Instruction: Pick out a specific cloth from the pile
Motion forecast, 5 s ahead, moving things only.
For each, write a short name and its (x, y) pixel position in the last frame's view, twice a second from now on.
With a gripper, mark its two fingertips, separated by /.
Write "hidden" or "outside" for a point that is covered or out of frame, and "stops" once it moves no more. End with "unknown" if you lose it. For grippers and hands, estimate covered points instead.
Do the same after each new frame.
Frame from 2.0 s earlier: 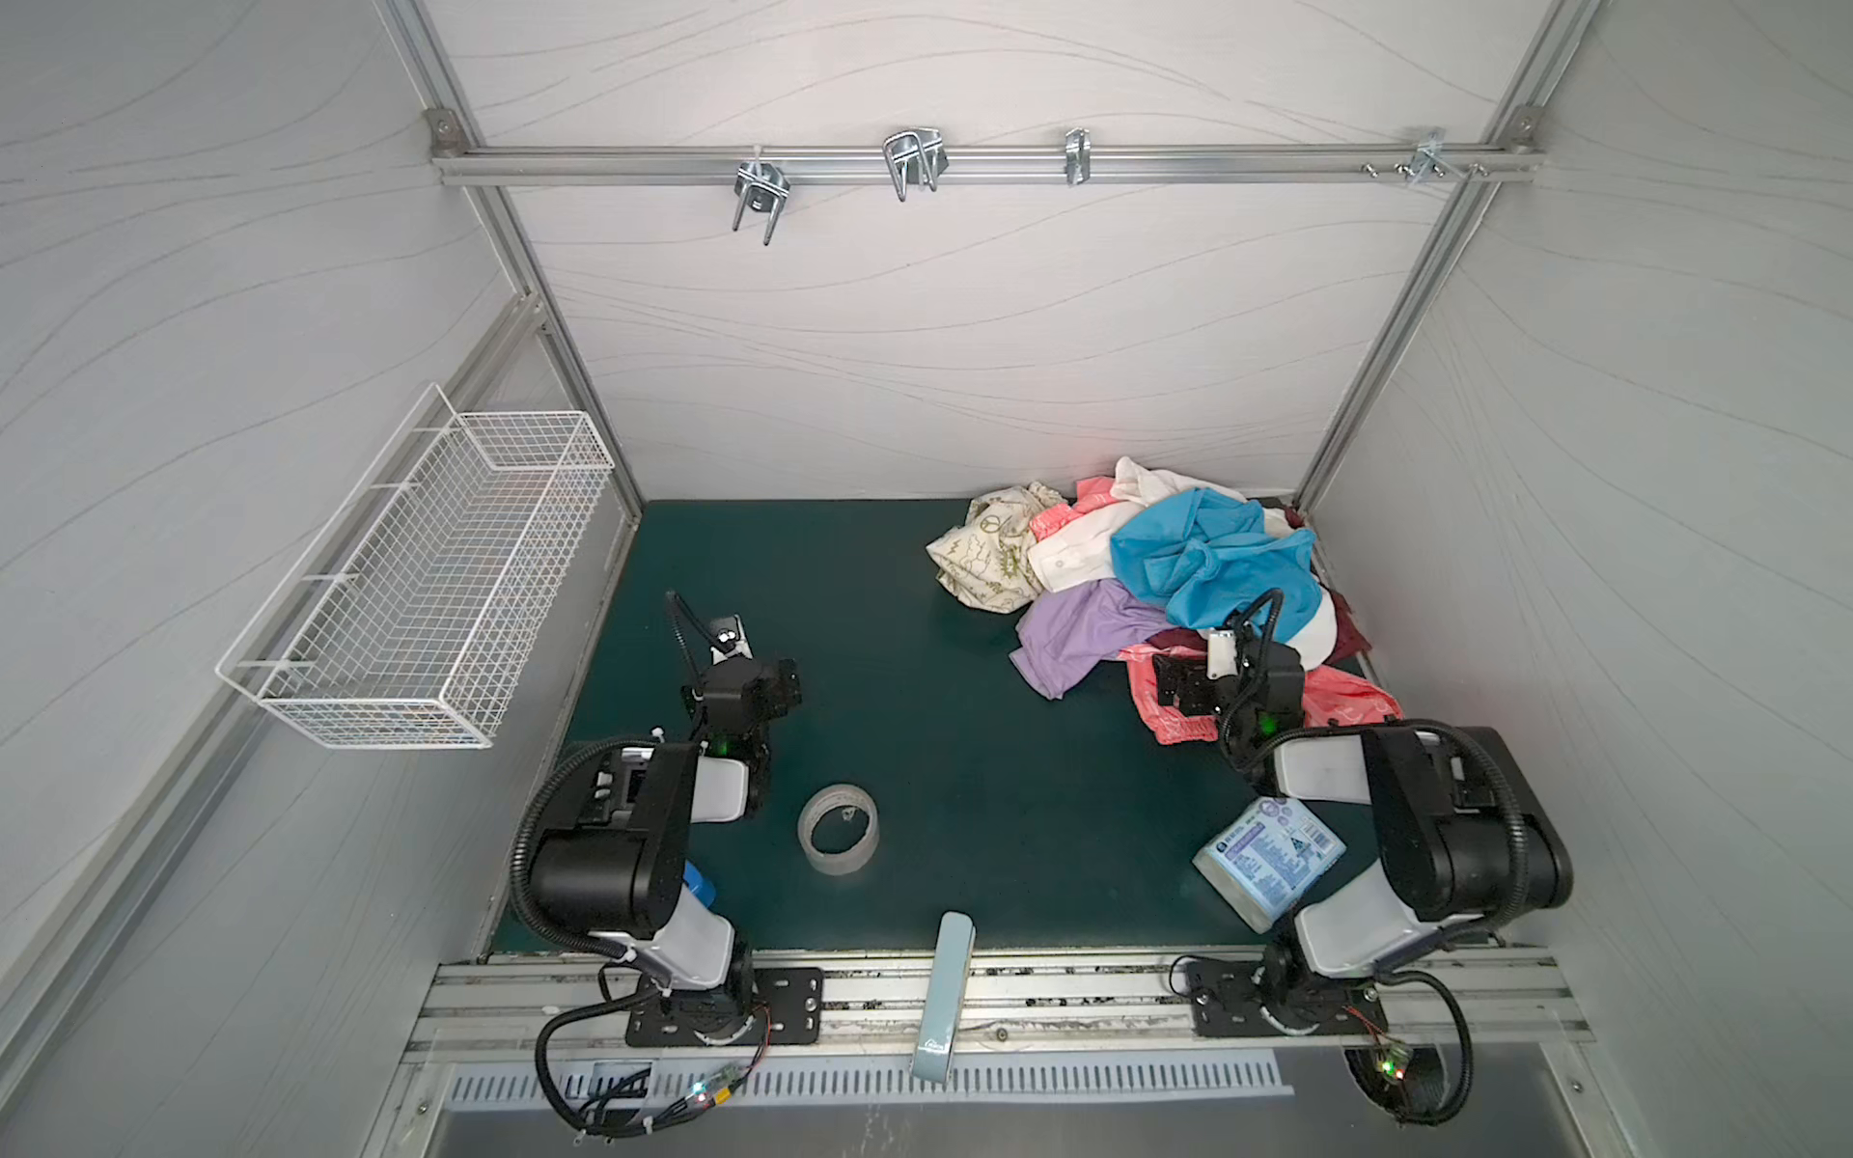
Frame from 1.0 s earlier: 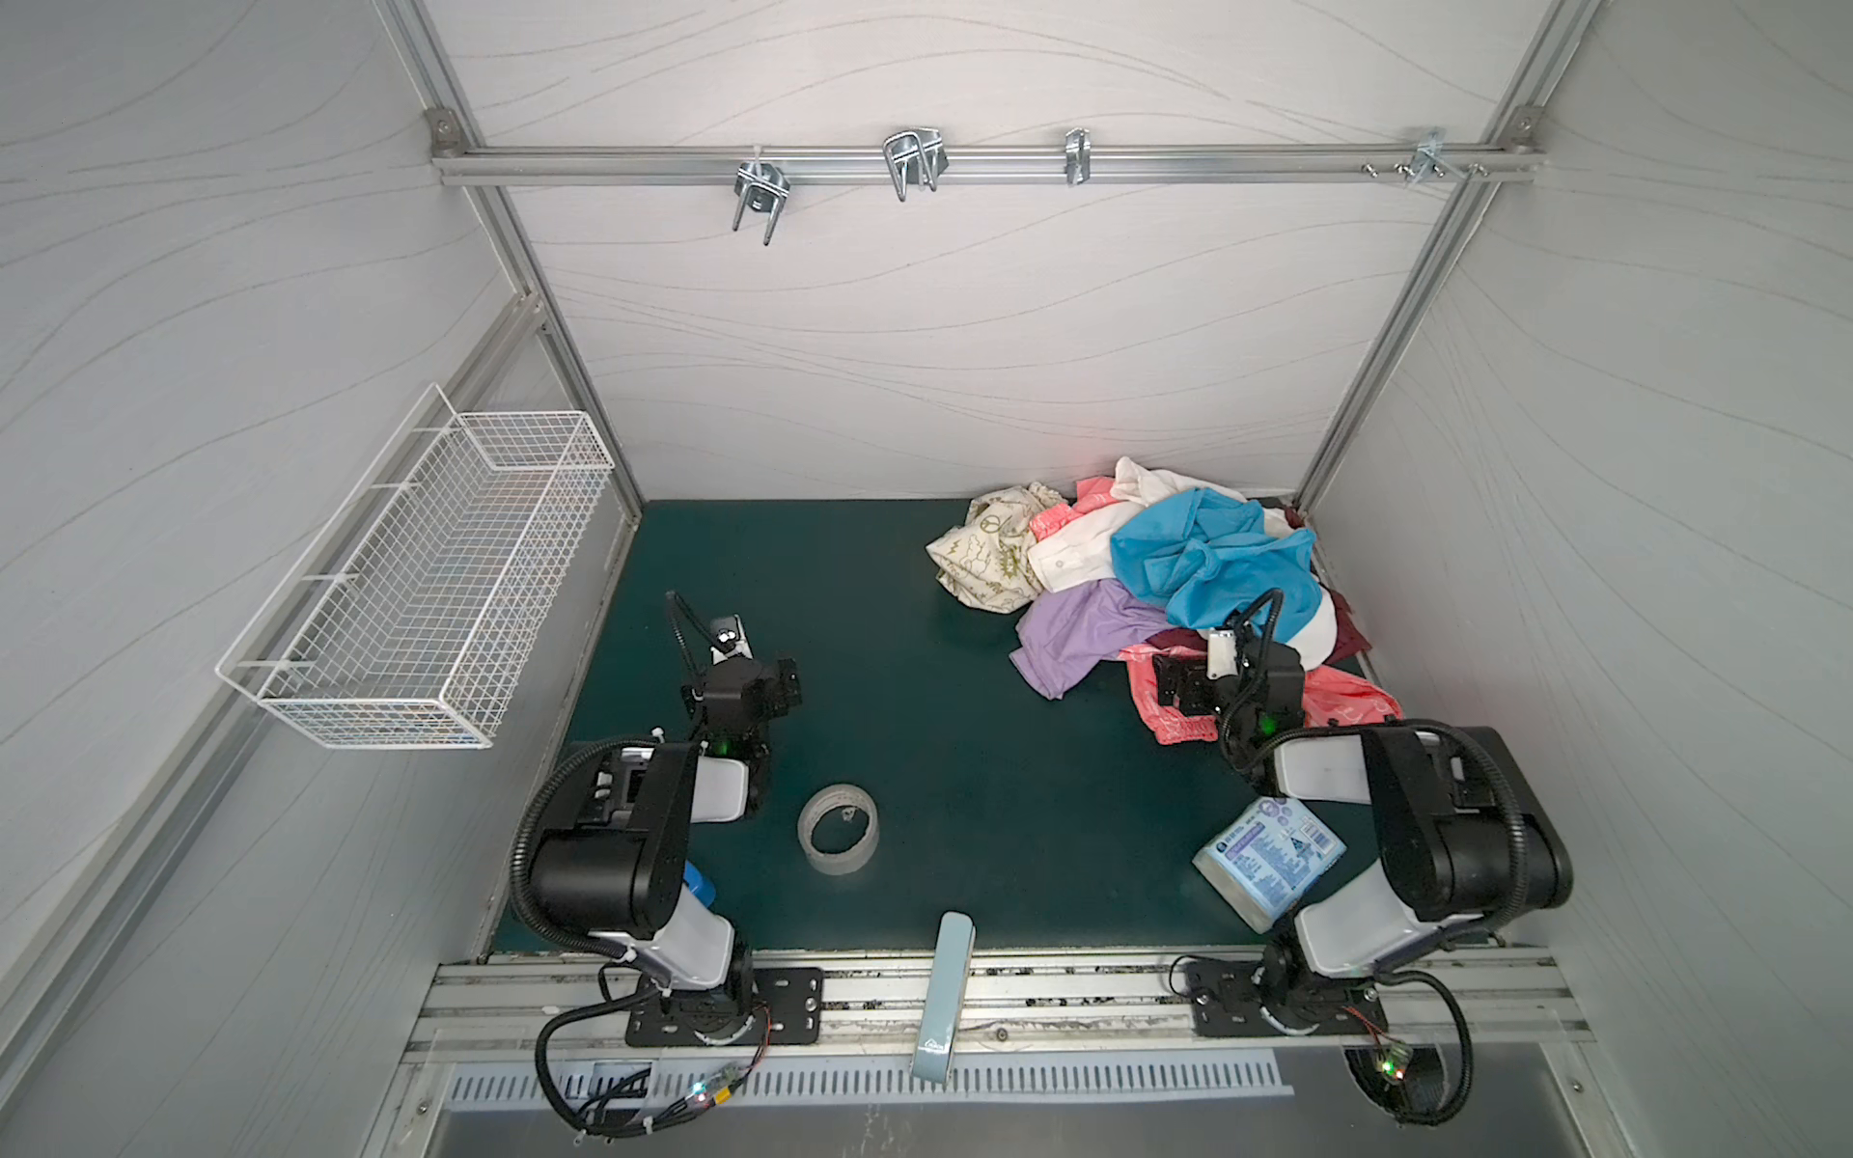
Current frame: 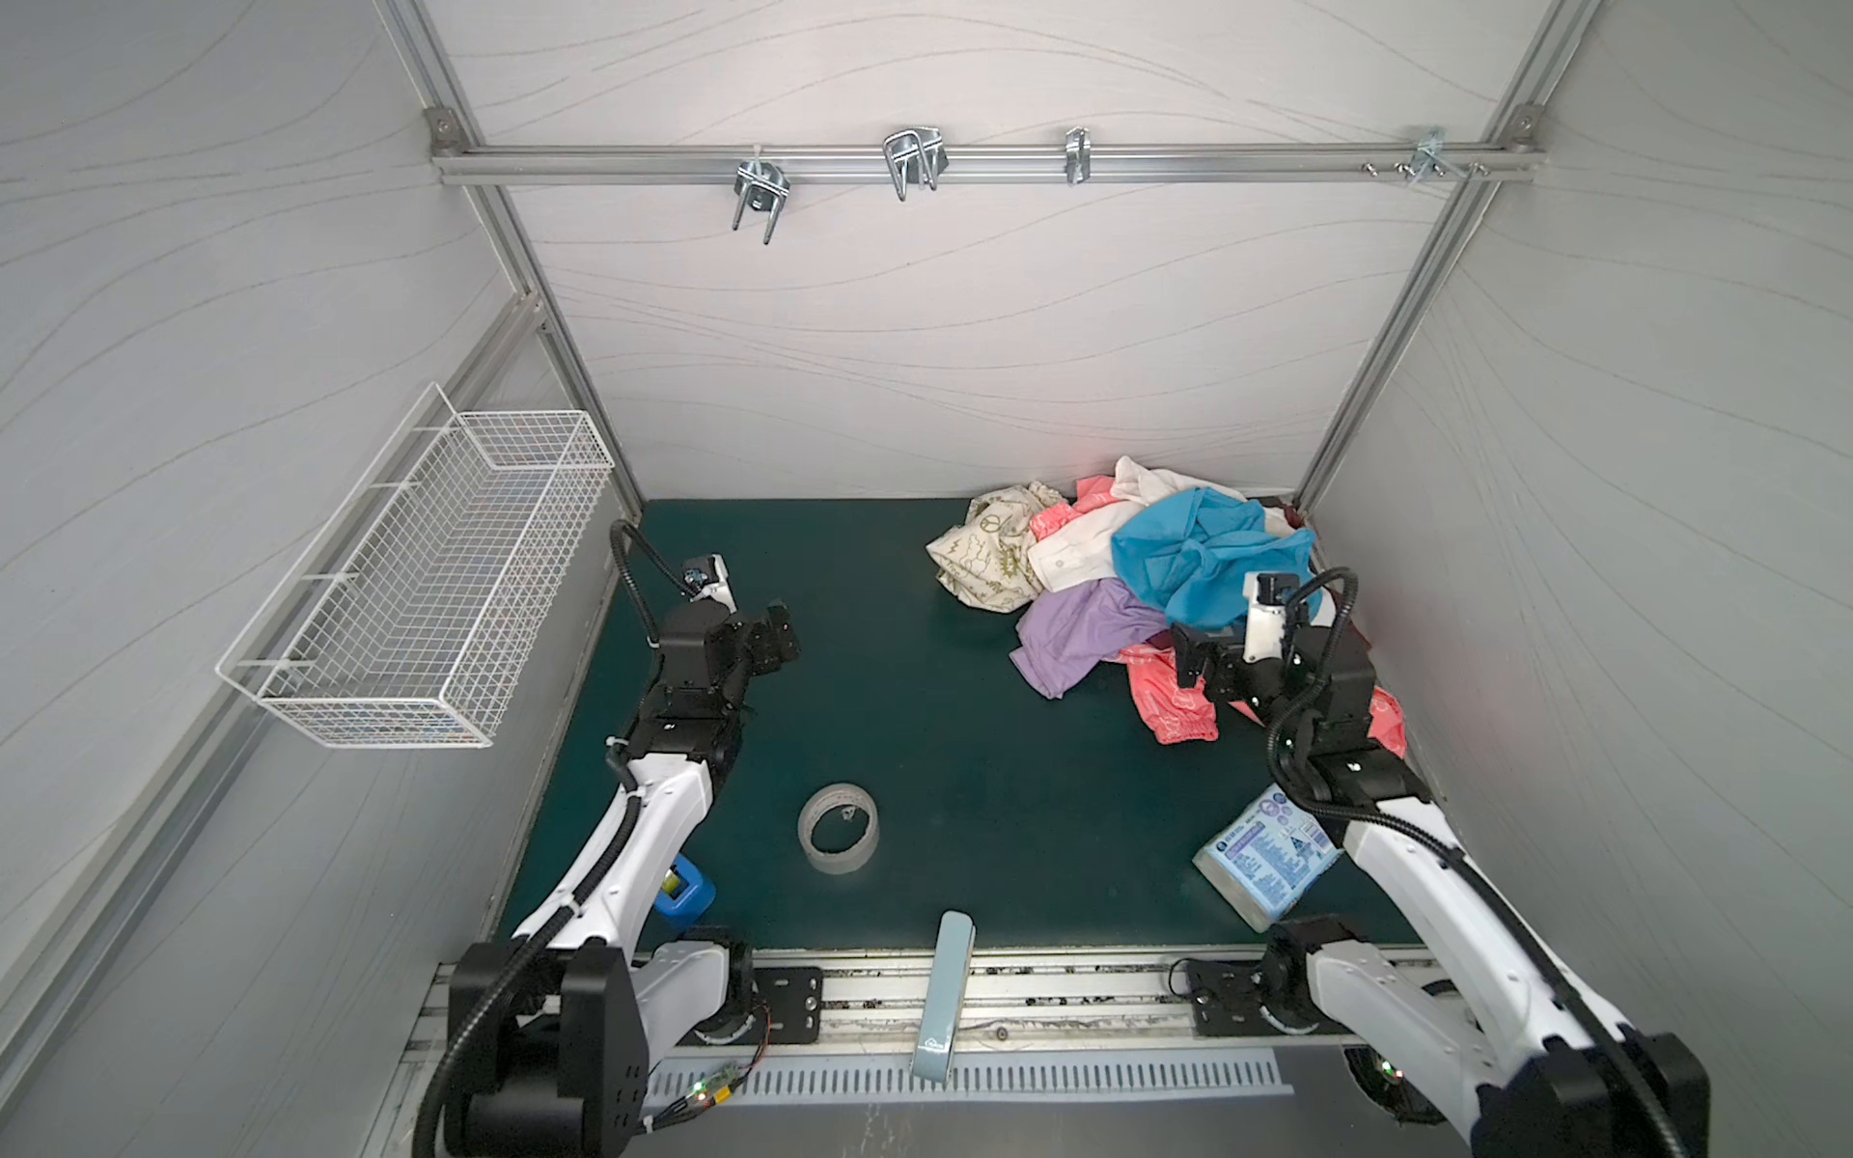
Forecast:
left gripper: (790, 622)/(701, 620) (873, 660)/(862, 682) (920, 702)/(917, 710) (933, 710)/(933, 716) (939, 714)/(939, 720) (941, 715)/(941, 721) (944, 715)/(944, 721) (944, 724)/(941, 732) stops
right gripper: (1178, 643)/(1236, 634) (1130, 665)/(1151, 644) (1059, 660)/(1071, 627) (1052, 639)/(1073, 602) (1063, 635)/(1083, 597) (1068, 628)/(1081, 601) (1071, 617)/(1077, 608) (1092, 590)/(1097, 582) (1118, 550)/(1123, 541) (1113, 517)/(1119, 509) (1105, 487)/(1111, 479)

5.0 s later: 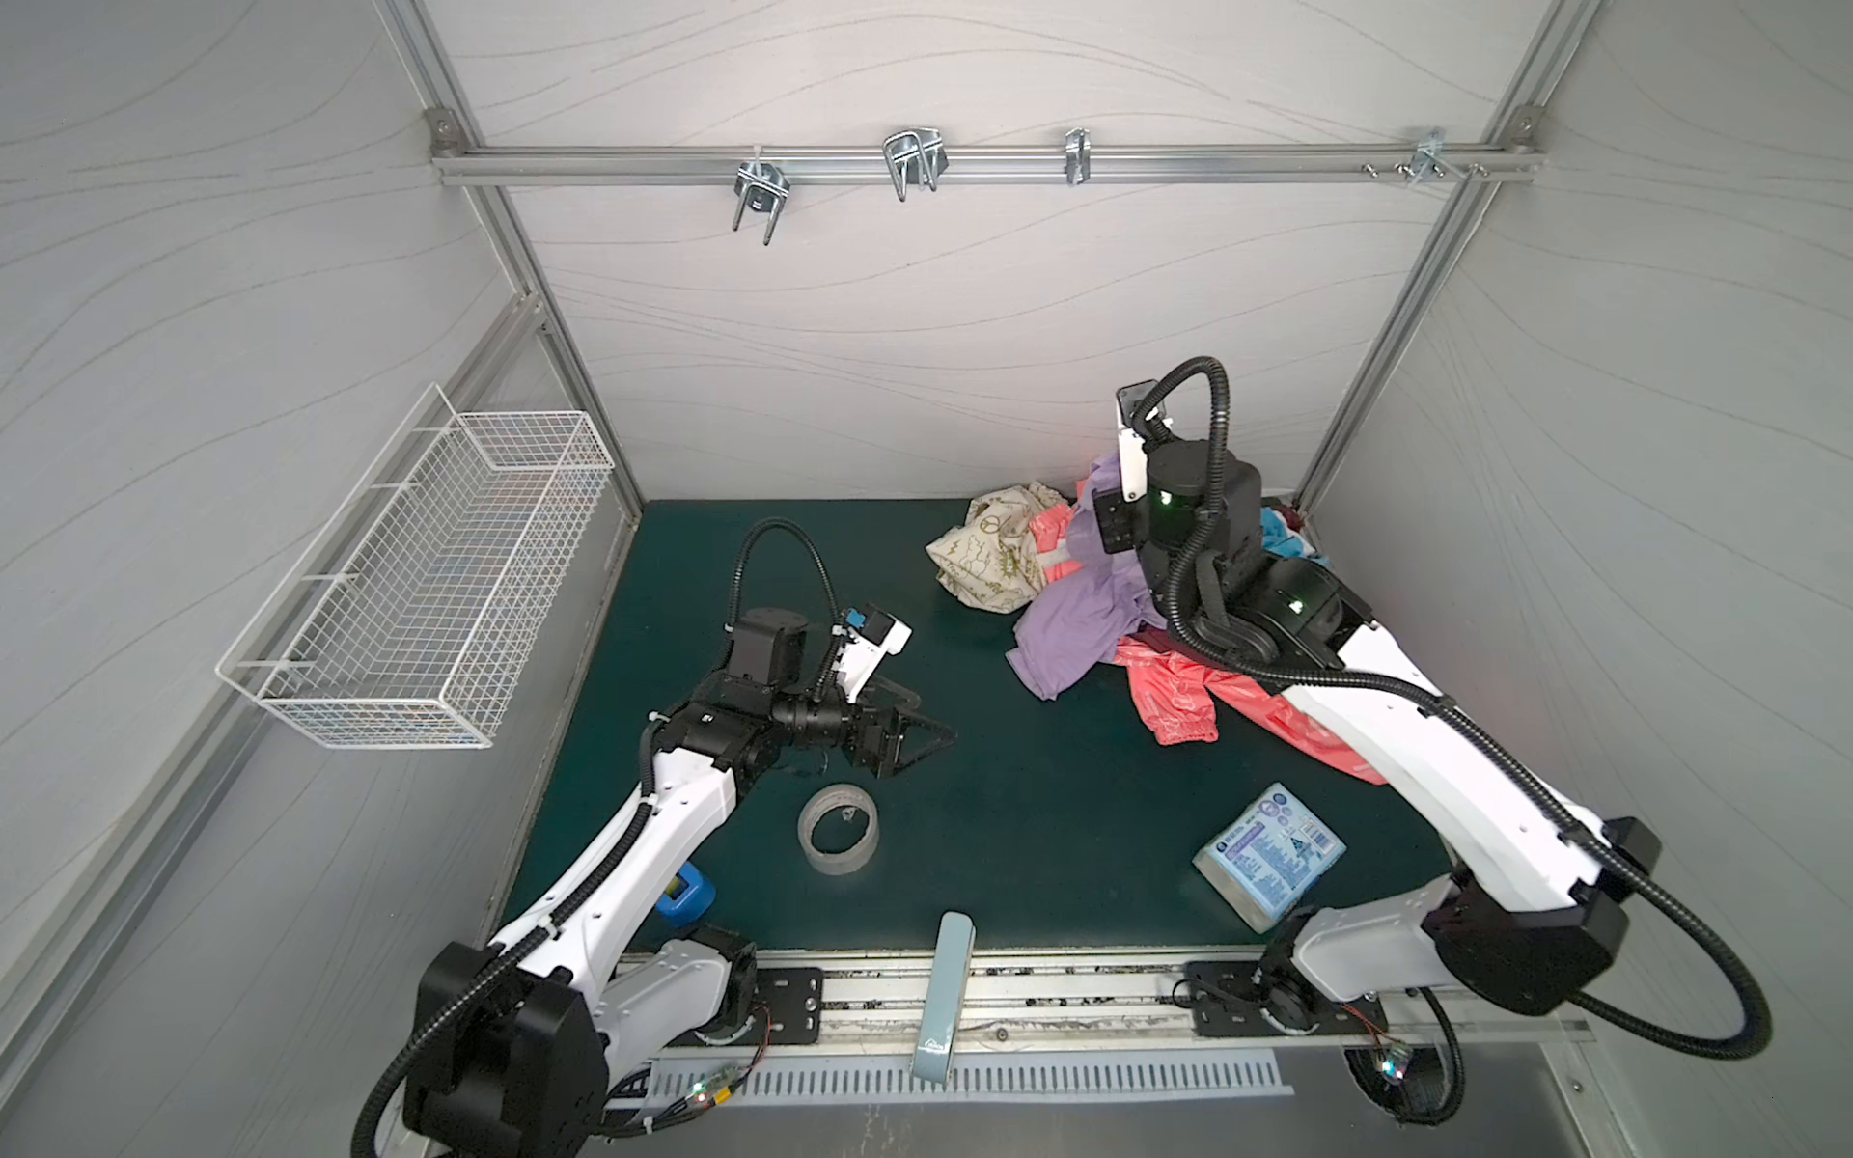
purple cloth: (1086, 596) (1086, 569) (1063, 555) (1012, 589) (968, 607) (959, 644) (962, 676) (963, 682) (964, 688) (936, 680) (886, 663)
right gripper: (1103, 486)/(1109, 478) (1122, 431)/(1127, 422) (1117, 380)/(1123, 372) (1046, 378)/(1052, 369) (958, 381)/(964, 372) (925, 474)/(931, 465) (945, 581)/(948, 568) (980, 652)/(978, 633) (986, 708)/(979, 685) (950, 708)/(941, 686) (900, 689)/(892, 672)

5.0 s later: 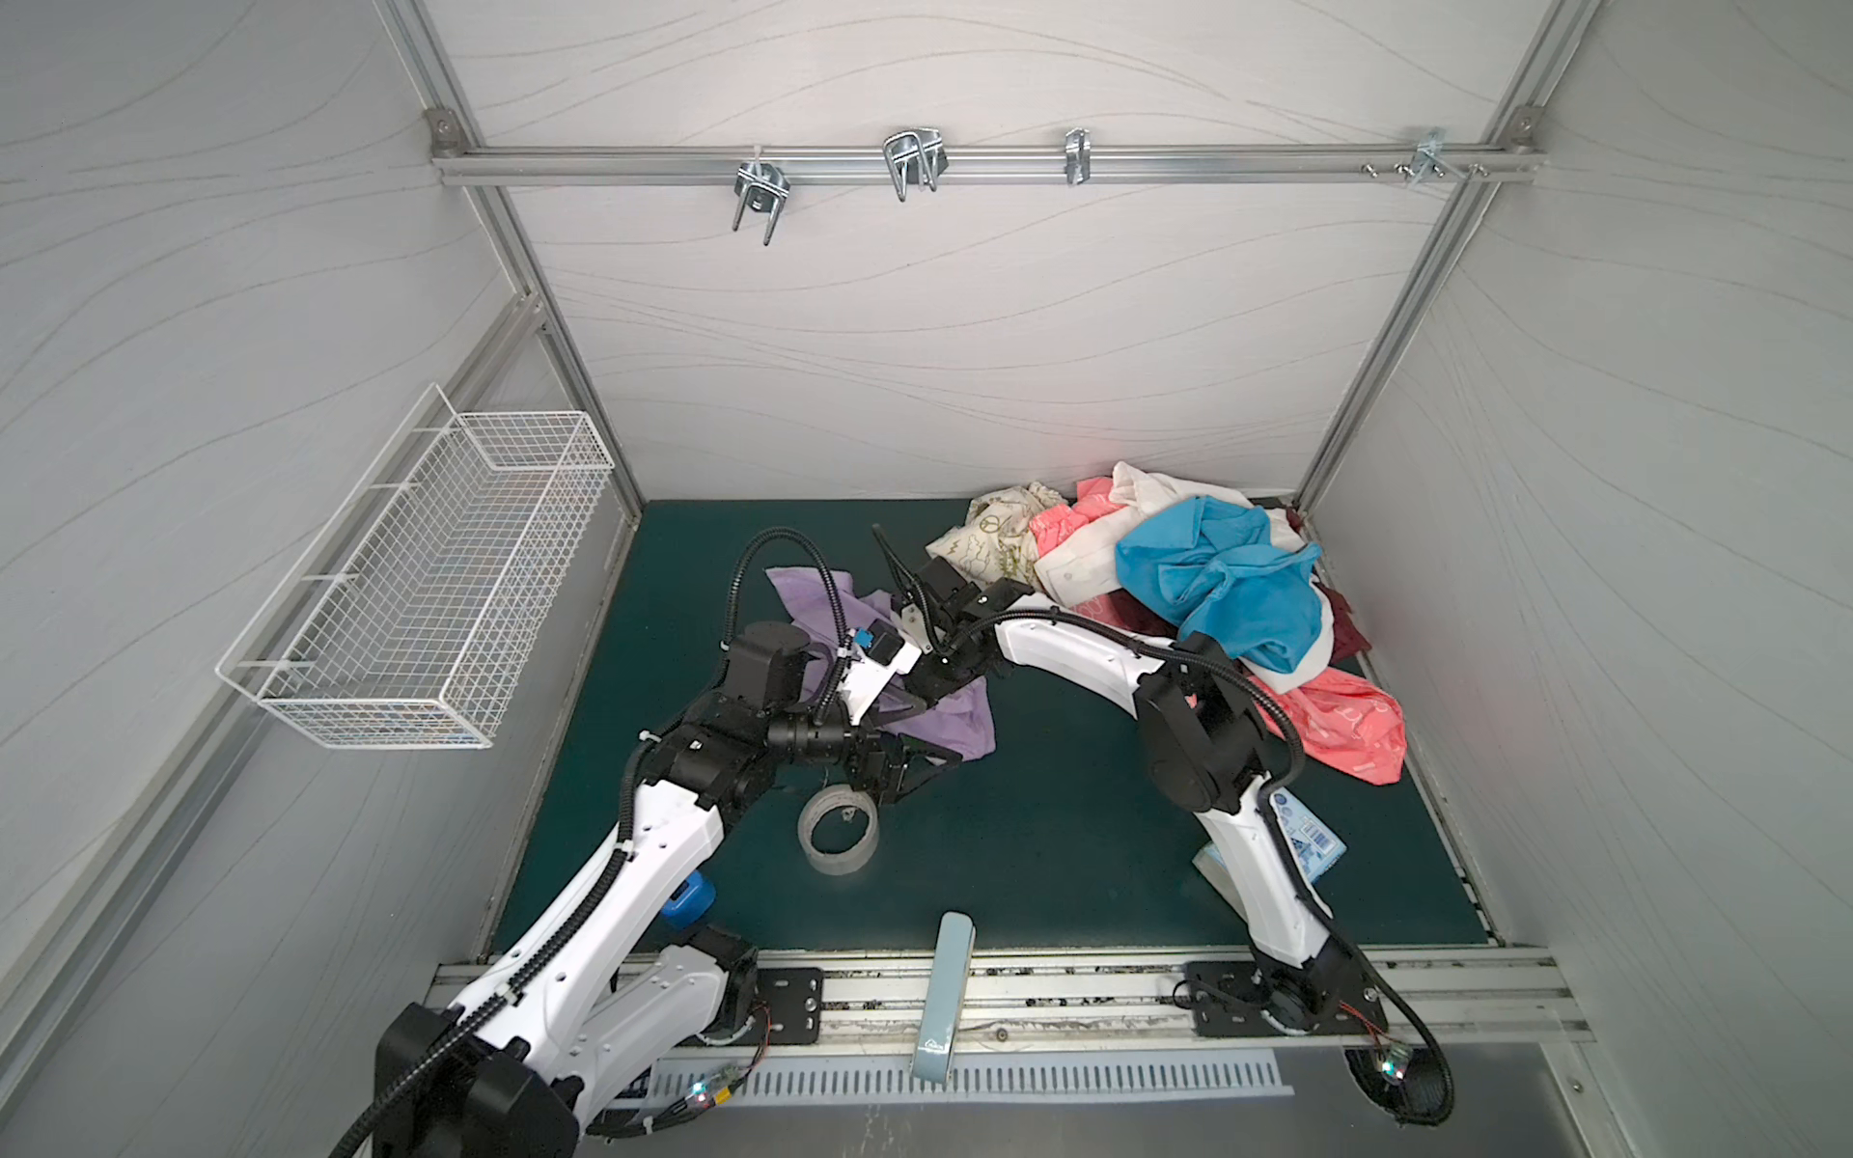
purple cloth: (886, 663) (843, 646) (816, 640) stops
left gripper: (961, 753)/(958, 761) (961, 753)/(958, 761) (961, 753)/(958, 764) (961, 754)/(958, 766) (961, 756)/(957, 768) (953, 746)/(943, 761) (938, 715)/(918, 738) (825, 701)/(727, 703) (805, 701)/(709, 721) (803, 692)/(707, 709) (800, 684)/(705, 697)
right gripper: (900, 689)/(892, 672) (863, 654)/(857, 637) (843, 643)/(837, 622) (855, 639)/(851, 614) (882, 637)/(880, 607) (996, 642)/(1002, 609) (1155, 654)/(1176, 625) (1193, 677)/(1262, 663) (1176, 680)/(1248, 669) stops

